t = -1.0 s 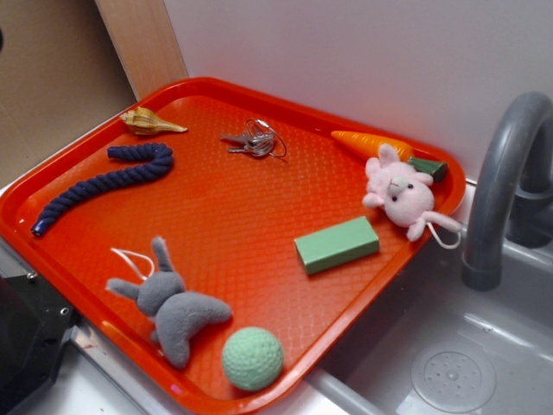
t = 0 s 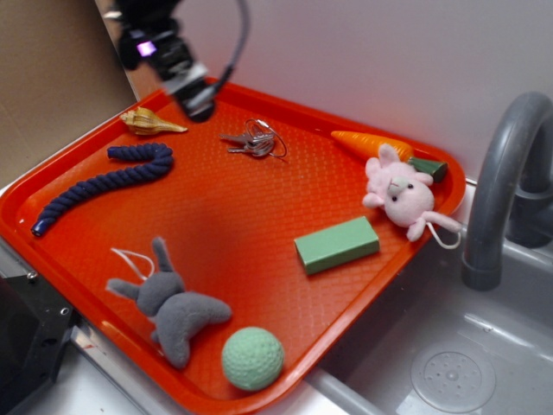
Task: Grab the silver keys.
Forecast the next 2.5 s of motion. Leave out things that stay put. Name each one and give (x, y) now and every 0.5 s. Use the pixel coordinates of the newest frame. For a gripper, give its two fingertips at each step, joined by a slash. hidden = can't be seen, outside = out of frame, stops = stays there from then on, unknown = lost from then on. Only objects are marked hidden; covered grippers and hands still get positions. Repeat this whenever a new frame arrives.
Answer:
robot's right gripper: (171, 62)/(202, 101) (221, 43)/(256, 68) (246, 77)/(248, 124) (276, 99)/(239, 136) (303, 124)/(273, 159) (310, 146)/(296, 165)

